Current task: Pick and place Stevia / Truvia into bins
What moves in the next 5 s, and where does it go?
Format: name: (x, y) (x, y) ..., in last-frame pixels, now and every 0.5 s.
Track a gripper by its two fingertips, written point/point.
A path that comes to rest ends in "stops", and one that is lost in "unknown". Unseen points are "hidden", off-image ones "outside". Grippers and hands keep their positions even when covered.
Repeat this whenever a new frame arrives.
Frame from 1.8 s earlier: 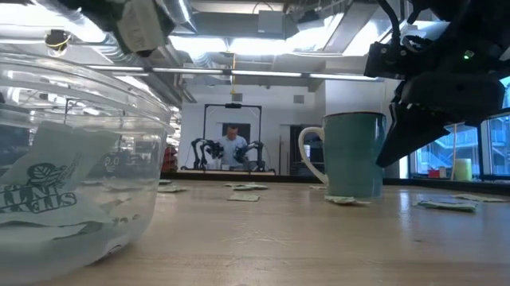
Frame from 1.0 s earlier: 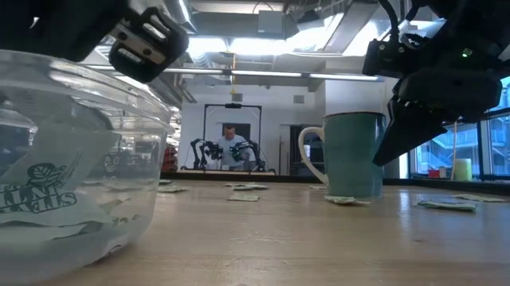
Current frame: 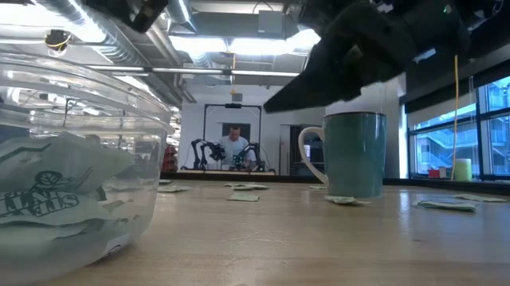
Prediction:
pale green Stevia packet: (243, 198) (243, 198) (243, 198) (241, 197) (236, 197) (225, 178) (210, 130) (178, 86) (175, 81) (153, 55) (131, 28)
robot's left gripper: (123, 16)/(112, 9) (151, 81)/(143, 77) (159, 98)/(153, 96) (160, 99)/(155, 97) (160, 99)/(155, 97) (170, 94)/(164, 96) (178, 102)/(168, 109) (181, 97)/(174, 106) (184, 76)/(178, 83) (181, 80)/(181, 80) (165, 72)/(165, 72)
robot's right gripper: (264, 108)/(264, 108) (256, 104)/(256, 107) (243, 137)/(245, 137) (237, 199)/(239, 195) (243, 213)/(243, 212) (219, 183)/(219, 183) (203, 117)/(203, 117) (172, 70)/(172, 70) (166, 63)/(166, 63) (173, 49)/(175, 52) (267, 90)/(263, 95)

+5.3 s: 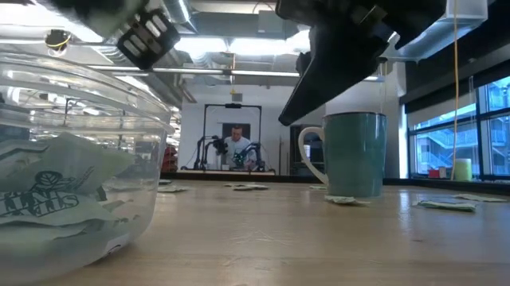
pale green Stevia packet: (118, 13) (87, 32) (56, 51) (17, 136) (16, 149) stops
crumpled pale green Stevia packet: (347, 200) (347, 200) (347, 200) (347, 200) (347, 200) (347, 200) (345, 198) (288, 133) (216, 45) (207, 44) (206, 43)
robot's left gripper: (121, 11)/(119, 9) (49, 79)/(46, 75) (56, 64)/(46, 52) (118, 41)/(106, 29) (116, 68)/(111, 65) (146, 71)/(142, 68) (154, 75)/(150, 72) (208, 98)/(198, 99) (232, 77)/(214, 80) (215, 66)/(190, 69) (219, 52)/(205, 53)
robot's right gripper: (285, 120)/(281, 123) (286, 121)/(282, 124) (287, 121)/(282, 124) (298, 131)/(291, 131) (354, 176)/(347, 173) (357, 207)/(350, 203) (354, 210)/(353, 210) (290, 146)/(289, 146) (220, 24)/(219, 25) (211, 20)/(211, 21) (212, 26)/(212, 27)

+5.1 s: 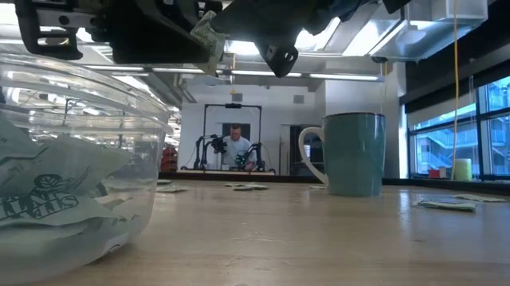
crumpled pale green Stevia packet: (206, 43) hidden hidden (96, 3) (93, 16) (90, 33) (85, 109) (68, 129) stops
robot's left gripper: (217, 52)/(207, 53) (200, 75)/(199, 74) outside outside (91, 26)/(88, 25) (87, 82)/(82, 82) (88, 84)/(75, 82) (94, 35)/(75, 29) (130, 67)/(123, 67) (144, 74)/(138, 74) (144, 74)/(139, 74)
robot's right gripper: (213, 26)/(212, 27) (243, 33)/(241, 49) (276, 77)/(273, 87) (276, 77)/(272, 88) (277, 79)/(273, 89) (277, 79)/(273, 89) (277, 79)/(273, 89) (313, 110)/(308, 118) (412, 170)/(410, 169) (424, 203)/(421, 201) (425, 212)/(425, 211)

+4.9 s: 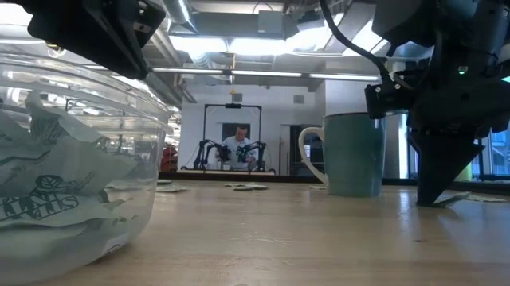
green and white sweetener packet: (444, 200) hidden hidden hidden hidden hidden hidden hidden (141, 13) (116, 18) (102, 36)
robot's left gripper: (144, 74)/(139, 74) (155, 66)/(149, 65) outside outside outside outside outside outside (177, 8)/(174, 6) (114, 21)/(111, 20) (94, 74)/(91, 73)
robot's right gripper: (427, 213)/(426, 212) (339, 146)/(339, 146) outside outside outside outside outside outside outside (399, 38)/(370, 65) (400, 40)/(371, 66)

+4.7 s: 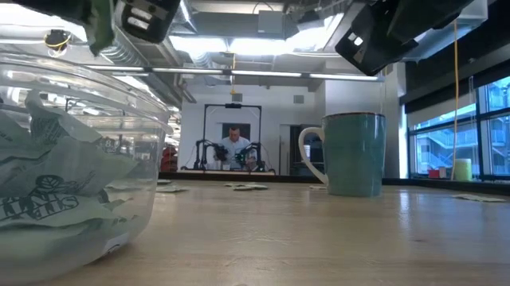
crumpled pale green Stevia packet: (64, 130) (64, 130) (57, 154) stops
green and white sweetener packet: (100, 21) (104, 46) (103, 151) stops
pale green Stevia packet: (480, 198) (480, 198) (480, 198) (480, 198) (480, 198) (480, 198) (481, 196) (424, 148) hidden hidden hidden
robot's left gripper: (98, 16)/(95, 15) (100, 74)/(97, 73) (92, 68)/(59, 59) (101, 56)/(86, 52) (133, 65)/(127, 63) (137, 67)/(131, 65) (136, 67)/(131, 66) (136, 65)/(130, 64) (184, 12)/(163, 3) outside outside
robot's right gripper: (399, 39)/(370, 65) (404, 44)/(375, 70) (423, 66)/(394, 89) (452, 151)/(450, 146) (481, 198)/(487, 189) (485, 207)/(491, 201) (498, 210)/(499, 210) (456, 186)/(456, 186) outside outside outside

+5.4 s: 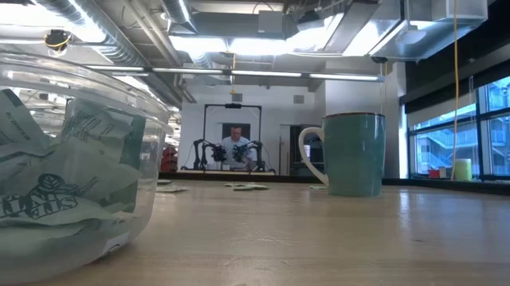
pale green Stevia packet: hidden hidden hidden (76, 25) (58, 69) (27, 116) (17, 130) stops
robot's left gripper: outside outside outside outside (69, 40)/(68, 39) (52, 61)/(24, 48) (136, 102)/(126, 101) (151, 118)/(146, 119) (152, 112)/(149, 111) (136, 93)/(134, 93) (114, 136)/(114, 137)
robot's right gripper: outside outside outside outside outside outside outside/(311, 18) outside/(342, 7) outside outside outside

